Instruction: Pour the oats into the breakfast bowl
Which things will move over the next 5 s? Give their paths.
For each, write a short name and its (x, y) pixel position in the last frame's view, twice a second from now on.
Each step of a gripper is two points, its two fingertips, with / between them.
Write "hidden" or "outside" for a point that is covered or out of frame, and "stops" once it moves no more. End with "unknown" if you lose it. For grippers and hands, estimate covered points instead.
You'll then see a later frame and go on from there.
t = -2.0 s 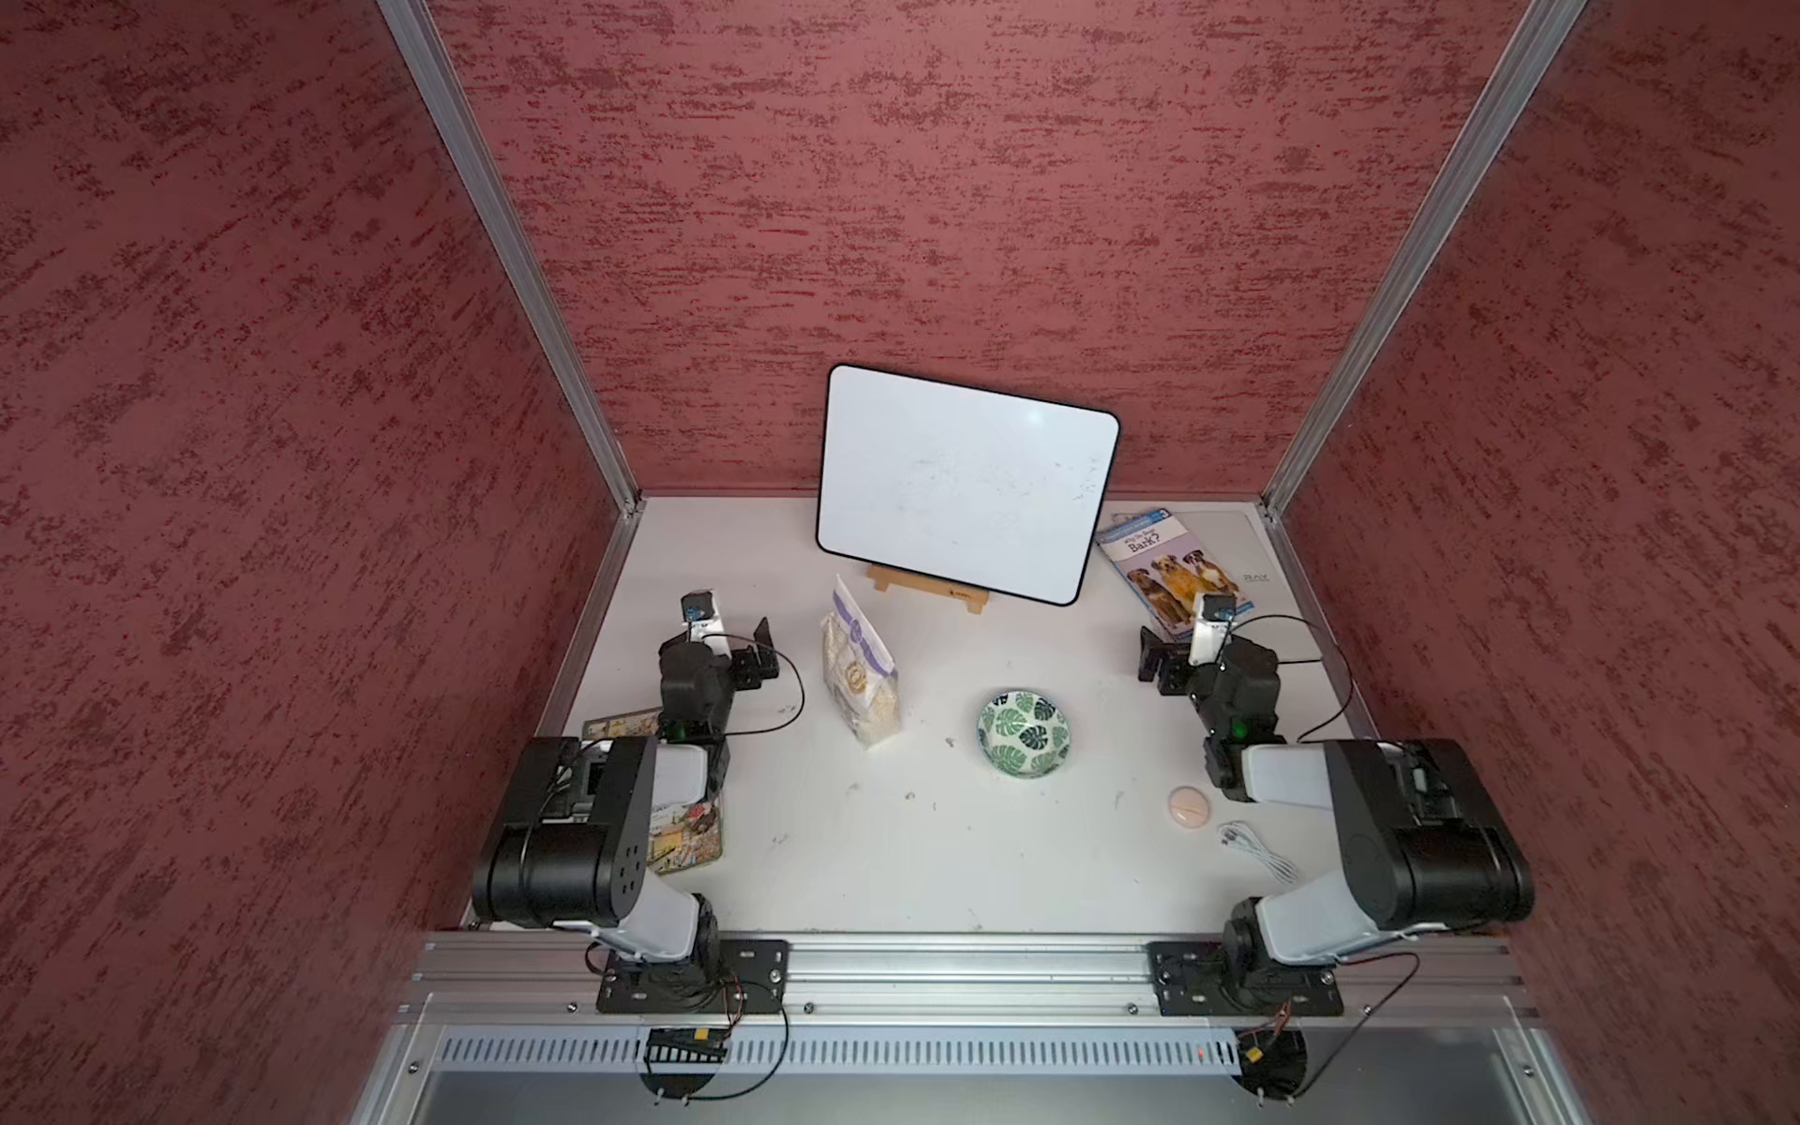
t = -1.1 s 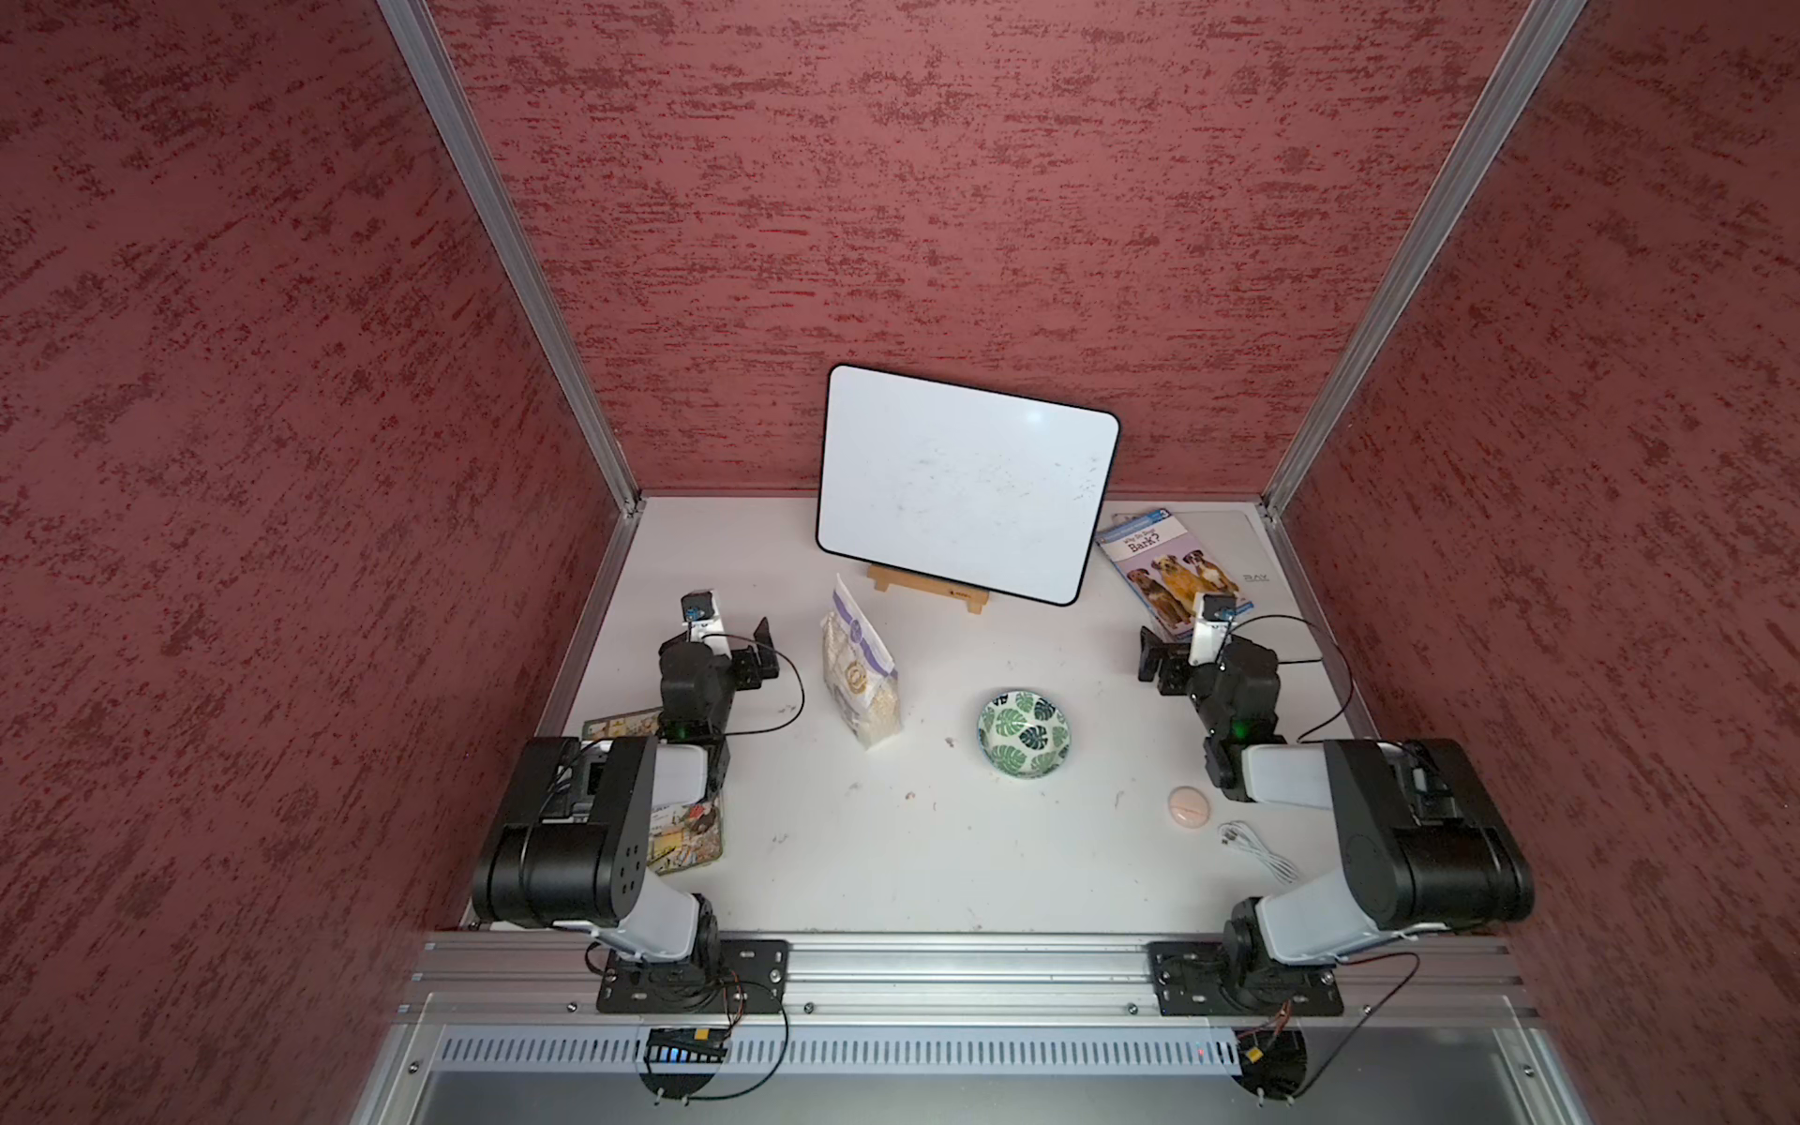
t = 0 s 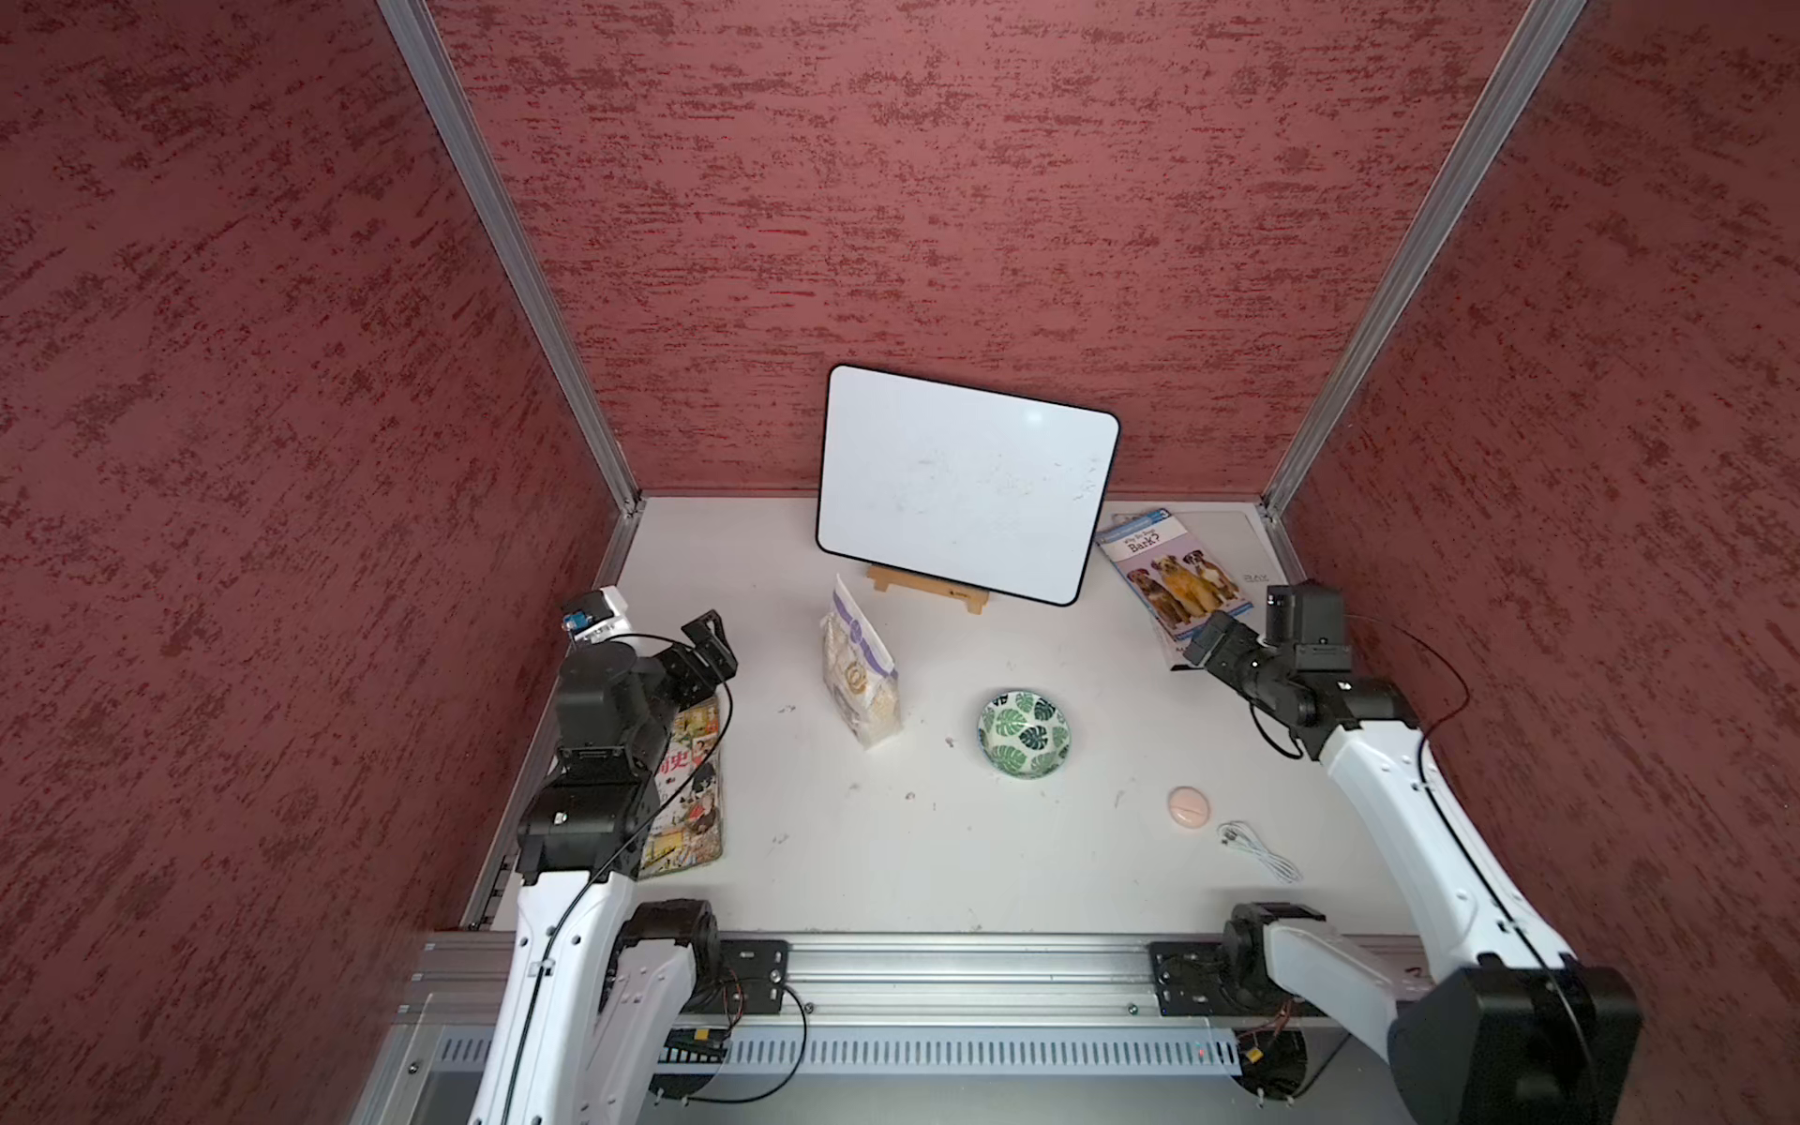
green leaf-patterned bowl: (1024, 731) (1024, 731) (1024, 731) (1024, 731) (1001, 723) (952, 763) (897, 768) stops
bag of oats: (861, 667) (861, 667) (861, 667) (861, 667) (861, 667) (861, 667) (861, 667) (861, 667) (861, 667) (861, 667) (907, 631)
robot's left gripper: (649, 651)/(717, 616) (671, 695)/(734, 653) stops
robot's right gripper: (1193, 636)/(1256, 677) (1096, 711)/(1147, 726) (1054, 751)/(1092, 751) (1042, 725)/(1065, 726) (1039, 724)/(1042, 724) (988, 761)/(992, 761) (932, 766)/(938, 765) (939, 780)/(970, 776) (885, 640)/(937, 628) (852, 633)/(873, 625) (908, 588)/(910, 588)

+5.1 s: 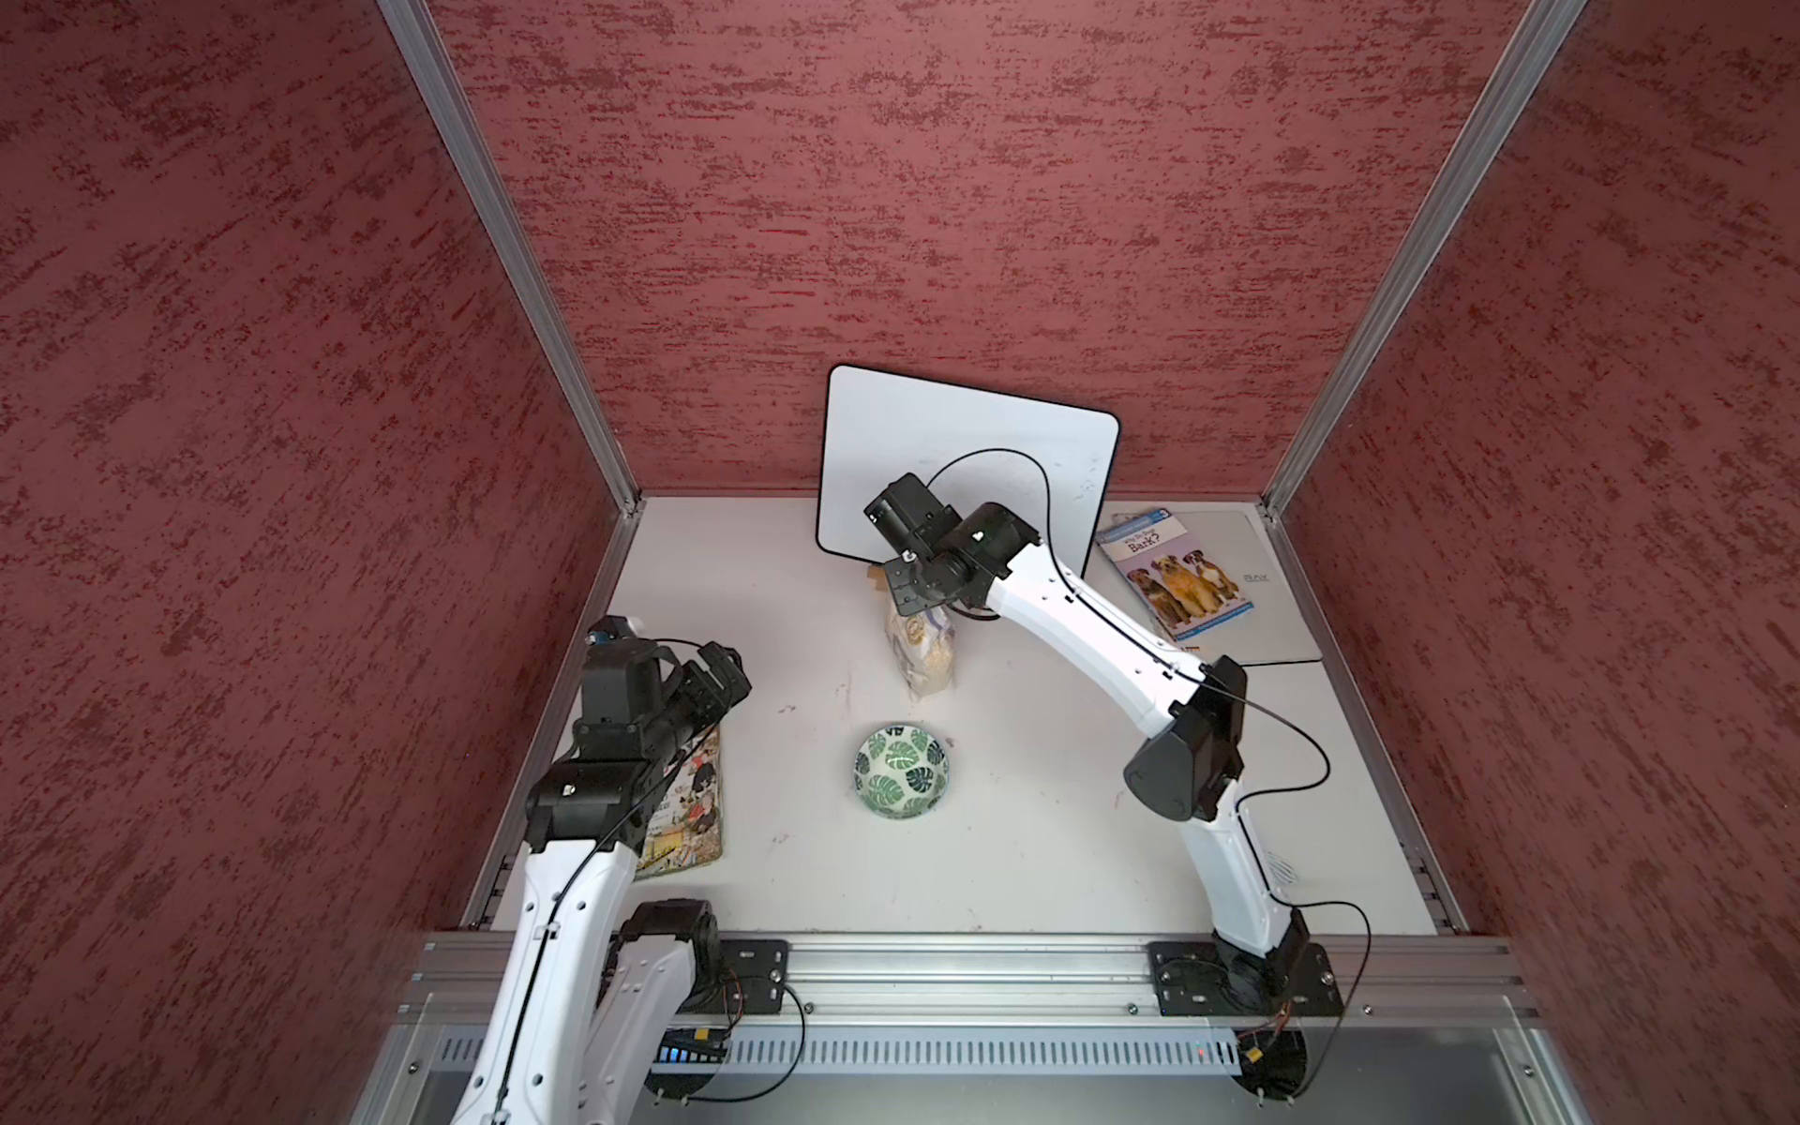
bag of oats: (917, 624) (1017, 667) (1059, 700) (1072, 717) stops
robot's left gripper: (676, 699)/(737, 654) (678, 699)/(738, 654) (722, 696)/(781, 659) (880, 671)/(932, 656) (1039, 646)/(1090, 646) (1058, 659)/(1091, 659) (1074, 664)/(1091, 661) (1075, 666)/(1089, 661) (1083, 664)/(1083, 663) stops
robot's right gripper: (924, 575)/(926, 575) (1031, 598)/(1033, 597) (1033, 675)/(1075, 671) (1140, 672)/(1188, 680) (1157, 712)/(1198, 728) (1142, 718)/(1179, 734) (1126, 716)/(1160, 731) (1101, 703)/(1130, 716) (1095, 697)/(1122, 710) (1092, 698)/(1120, 711) (1086, 680)/(1111, 691)

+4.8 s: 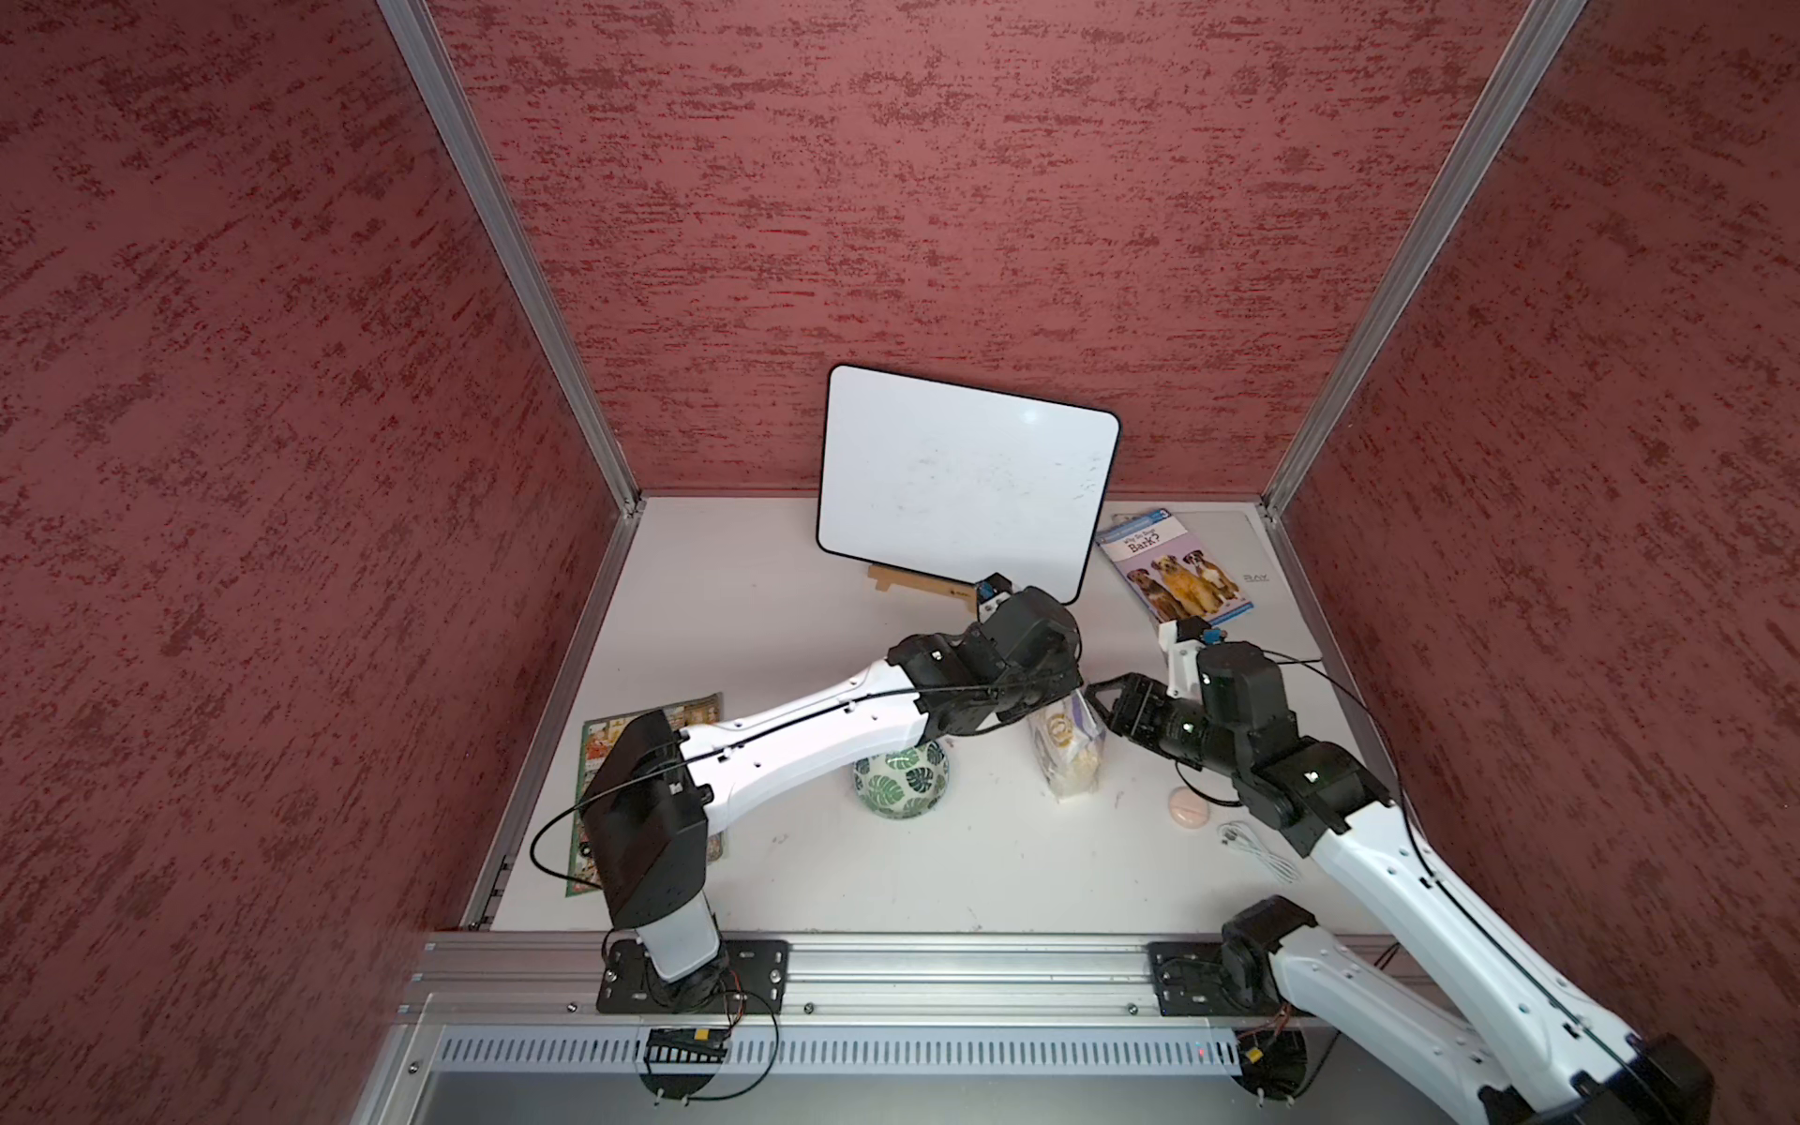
robot's right gripper: (1085, 691)/(1112, 704) (1084, 673)/(1101, 680) (1078, 662)/(1089, 666) (1075, 663)/(1085, 667) (1072, 661)/(1081, 664) (1074, 659)/(1082, 661) (1074, 659)/(1085, 661) (1072, 659)/(1081, 661) (1075, 658)/(1076, 658) (1100, 656)/(1101, 656) (1095, 654)/(1095, 654)

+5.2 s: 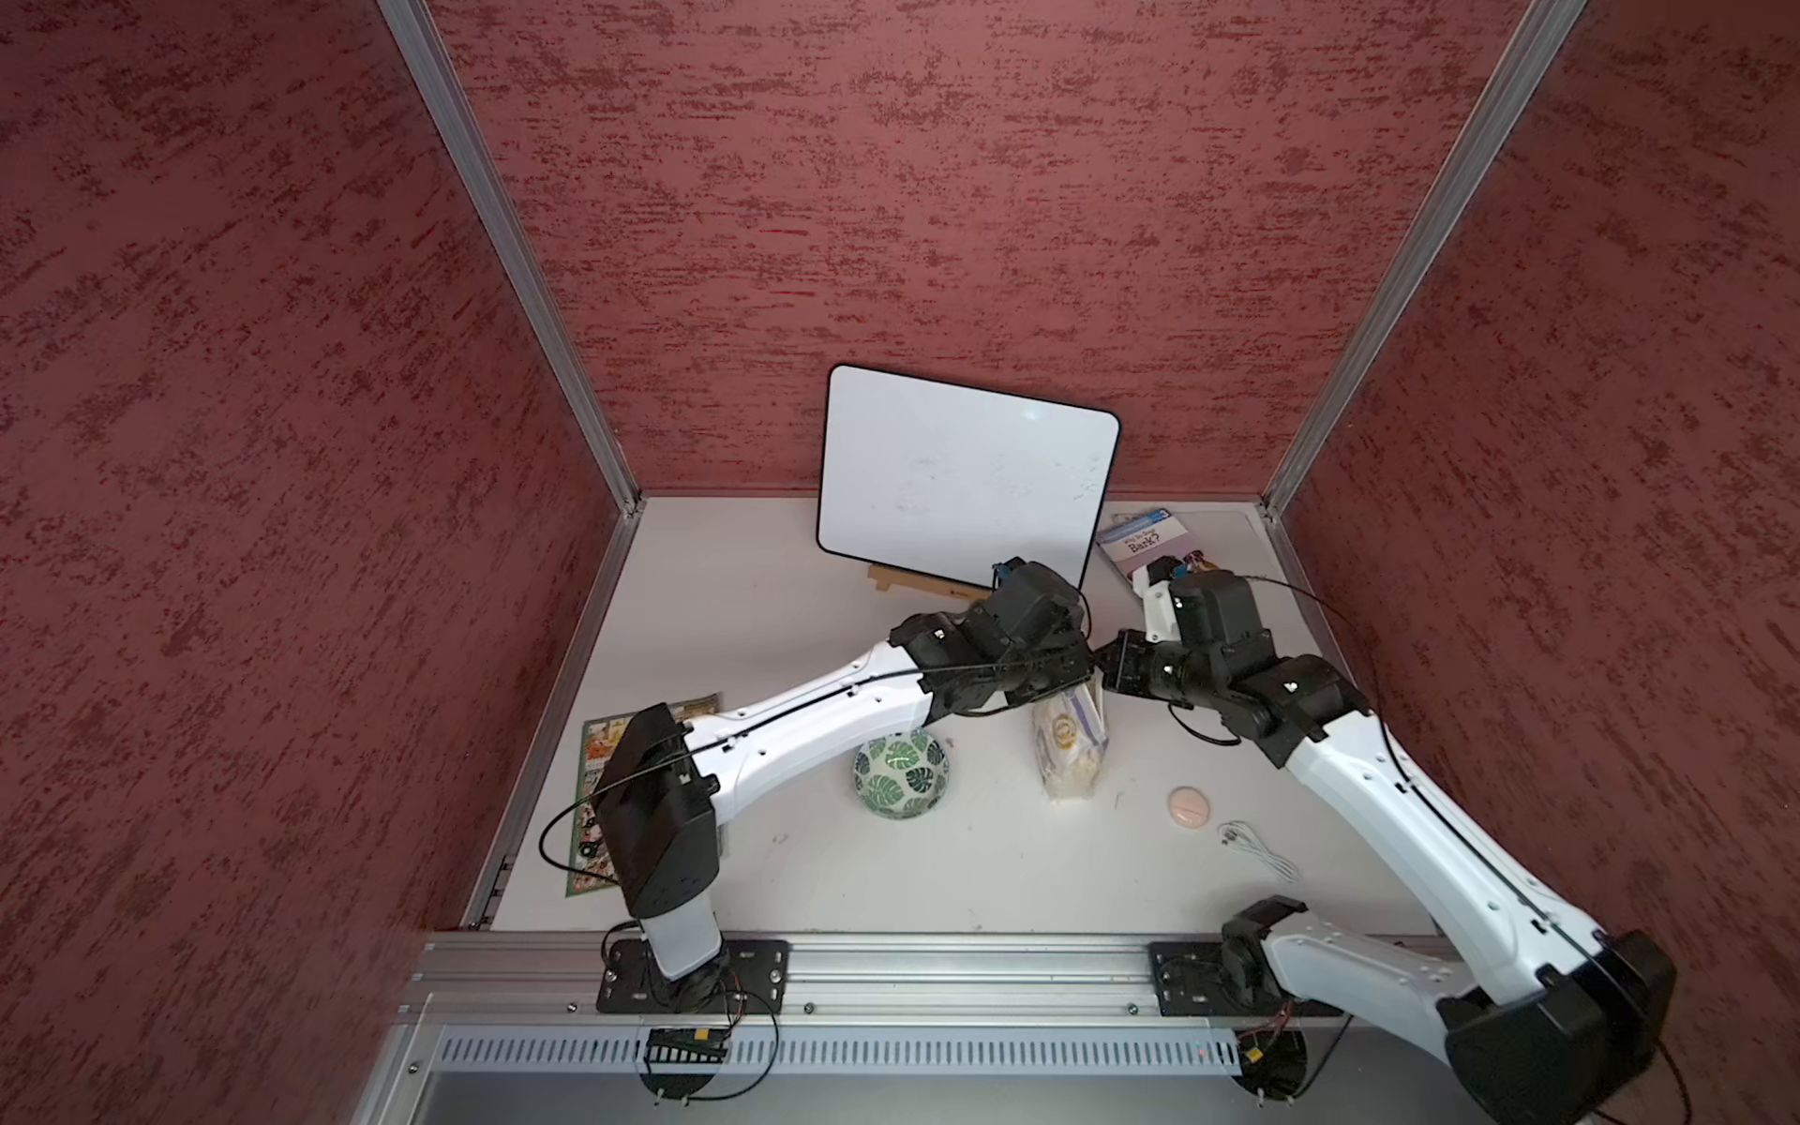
bag of oats: (1069, 720) (1069, 720) (1069, 721) (1072, 723) (1073, 718) (1062, 709) (1031, 699) (997, 690) stops
robot's left gripper: (1079, 664)/(1094, 658) (1070, 653)/(1094, 644) (1063, 666)/(1089, 660) (1071, 667)/(1084, 667) (1059, 670)/(1061, 670) (1060, 653)/(1062, 653) (1026, 656)/(1027, 656) (998, 639)/(999, 638) (995, 632)/(997, 631) stops
robot's right gripper: (1095, 655)/(1095, 655) (1095, 655)/(1095, 655) (1095, 654)/(1096, 654) (1101, 655)/(1102, 655) (1120, 647)/(1120, 647) (1121, 635)/(1121, 635) (1081, 644)/(1128, 646) (1032, 712)/(1087, 697) (1019, 759)/(1073, 731) (974, 758)/(1030, 726) (963, 725)/(1022, 698)

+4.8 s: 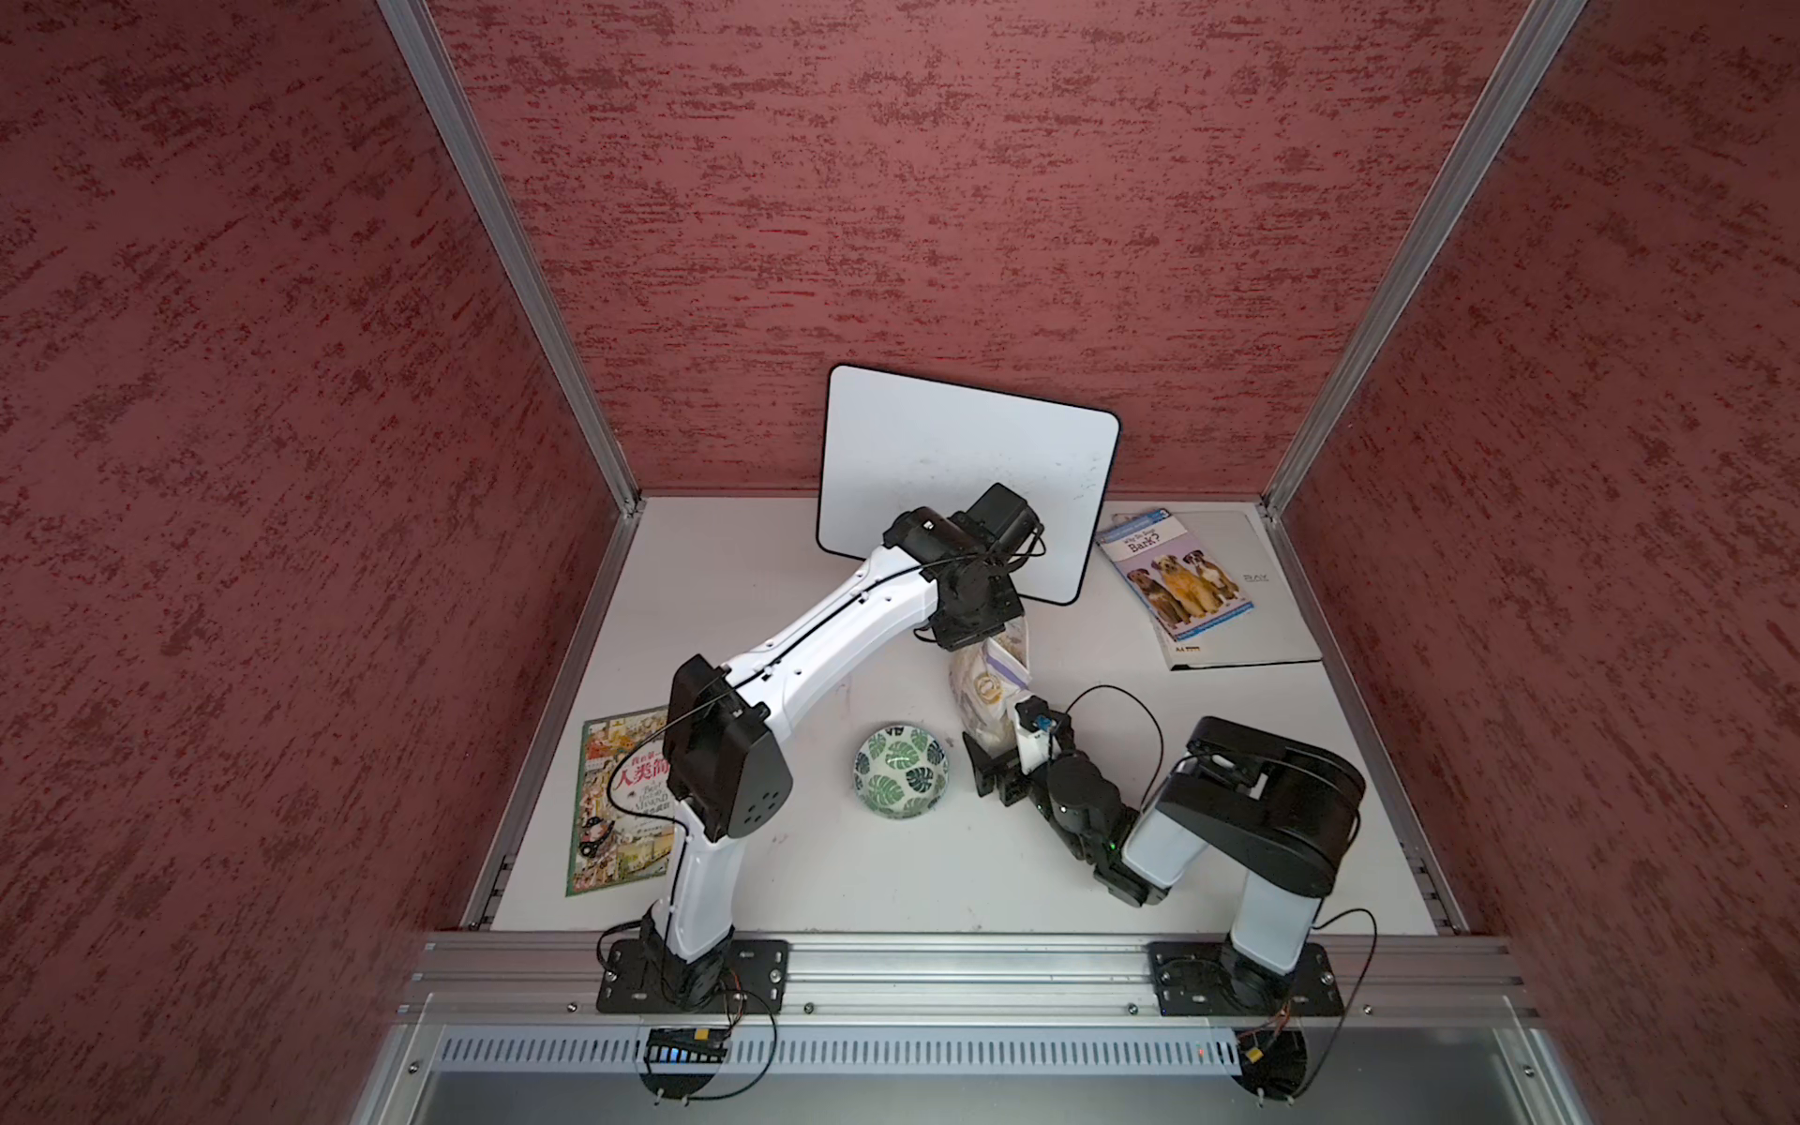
robot's left gripper: (989, 628)/(990, 628) (988, 624)/(989, 624) (981, 622)/(981, 621) (987, 626)/(988, 625) (987, 625)/(988, 624) (987, 624)/(988, 623) (975, 611)/(996, 600) (935, 626)/(967, 610) (931, 630)/(968, 611) (990, 626)/(1025, 610) (972, 637)/(1000, 622)
robot's right gripper: (966, 735)/(1024, 706) (958, 714)/(1011, 691) (980, 703)/(995, 696) (966, 717)/(1013, 695) (966, 695)/(1005, 679) (980, 700)/(1010, 687) (989, 700)/(1016, 685) (1024, 718)/(1048, 700) stops

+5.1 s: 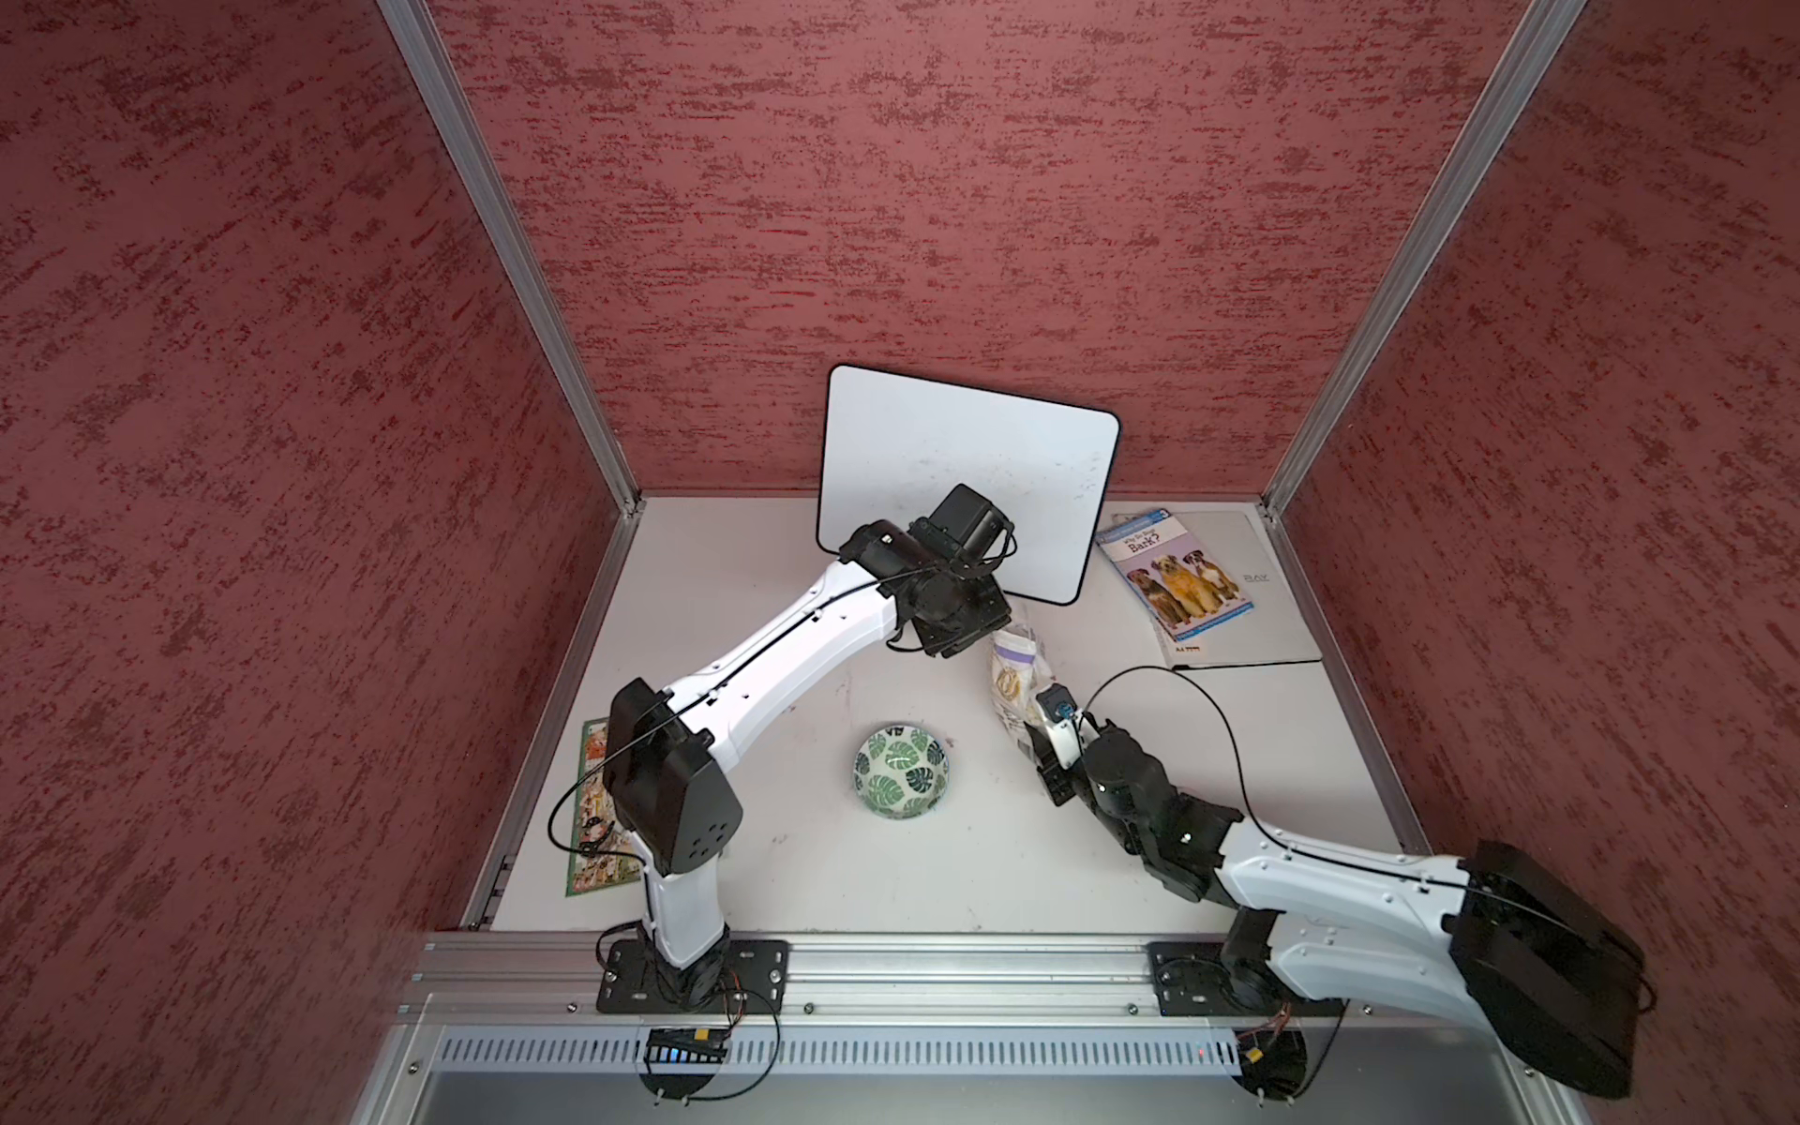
bag of oats: (1024, 686) (1018, 686) (1007, 681) (1001, 682) (1001, 678) (1002, 676) (1003, 670) (1010, 664) (1018, 672) (1002, 697) (982, 720)
robot's left gripper: (973, 637)/(1001, 621) (998, 632)/(999, 632) (995, 632)/(995, 632) (997, 643)/(998, 643) (996, 632)/(996, 632) (998, 639)/(998, 638) (994, 635)/(995, 635) (980, 636)/(987, 626) (911, 639)/(941, 607) (821, 721)/(859, 685) (798, 764)/(832, 724)
robot's right gripper: (1026, 725)/(1048, 710) (1022, 725)/(1044, 710) (986, 732)/(1039, 701) (974, 718)/(1036, 694) (977, 698)/(1042, 679) (976, 705)/(1040, 687) (997, 685)/(1019, 679) (1007, 689)/(1032, 678) (1031, 715)/(1053, 699) (1007, 741)/(1022, 718) (1009, 758)/(1018, 733)

